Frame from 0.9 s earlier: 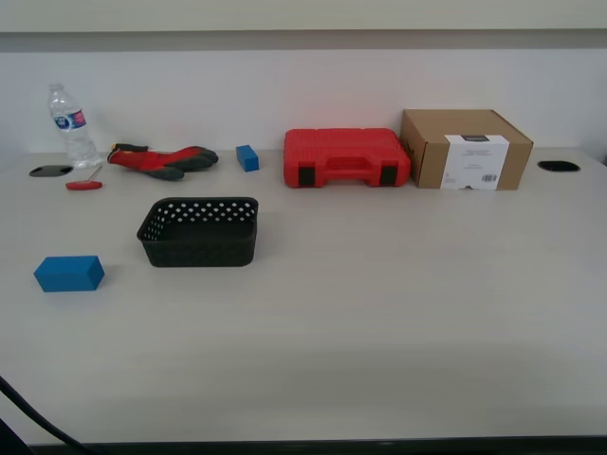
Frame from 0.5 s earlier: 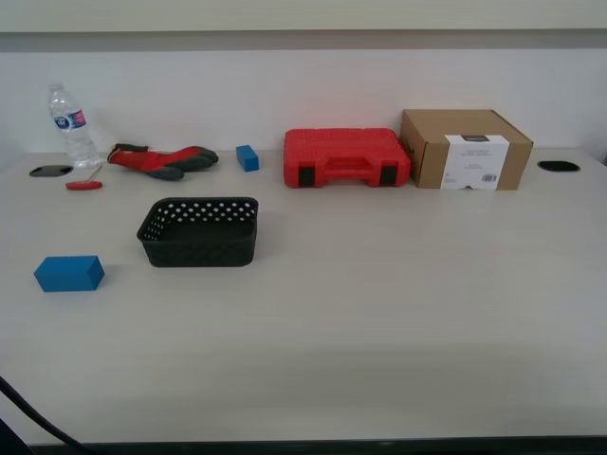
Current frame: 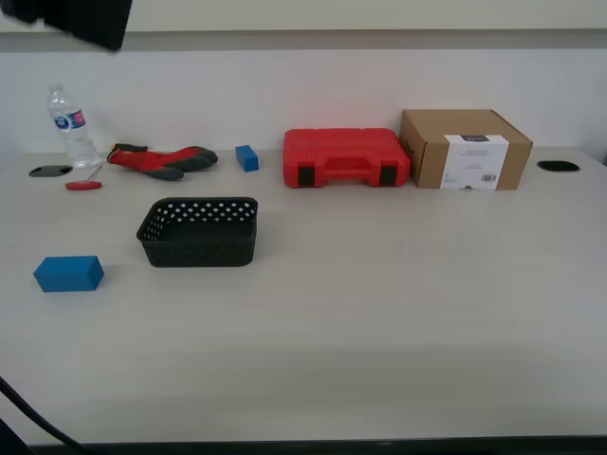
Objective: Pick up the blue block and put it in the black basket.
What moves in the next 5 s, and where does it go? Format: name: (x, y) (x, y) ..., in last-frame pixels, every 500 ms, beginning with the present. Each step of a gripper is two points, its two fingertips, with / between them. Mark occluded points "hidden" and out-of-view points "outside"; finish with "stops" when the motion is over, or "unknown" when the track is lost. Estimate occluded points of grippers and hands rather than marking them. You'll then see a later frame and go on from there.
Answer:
blue block: (69, 273) (69, 273) (69, 273) (69, 273) (69, 273) (69, 273) (69, 273) (69, 273) (71, 272) (88, 225) (166, 195)
robot's left gripper: (101, 46)/(101, 46) (38, 124)/(38, 124) (36, 174)/(36, 174) (9, 242)/(9, 242) outside (56, 242)/(58, 241) (48, 292)/(93, 253) (91, 272)/(102, 257) (59, 301)/(86, 262) (104, 261)/(114, 245) (184, 199)/(199, 184)

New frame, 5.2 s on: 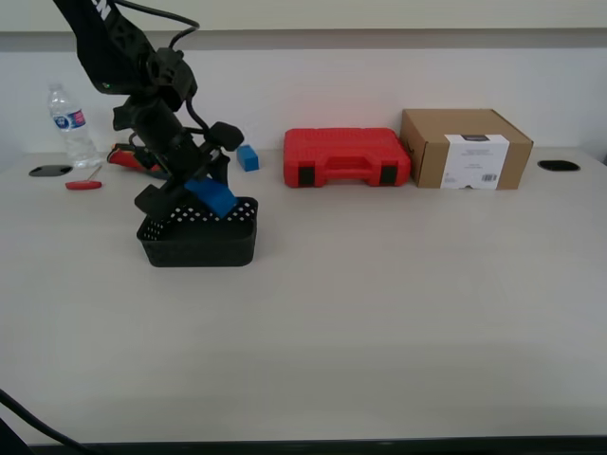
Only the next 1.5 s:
blue block: (211, 195) (218, 219) (222, 225) (225, 228)
robot's left gripper: (213, 211)/(227, 196) (205, 215)/(230, 196) (218, 198)/(218, 198) (218, 198)/(218, 198)

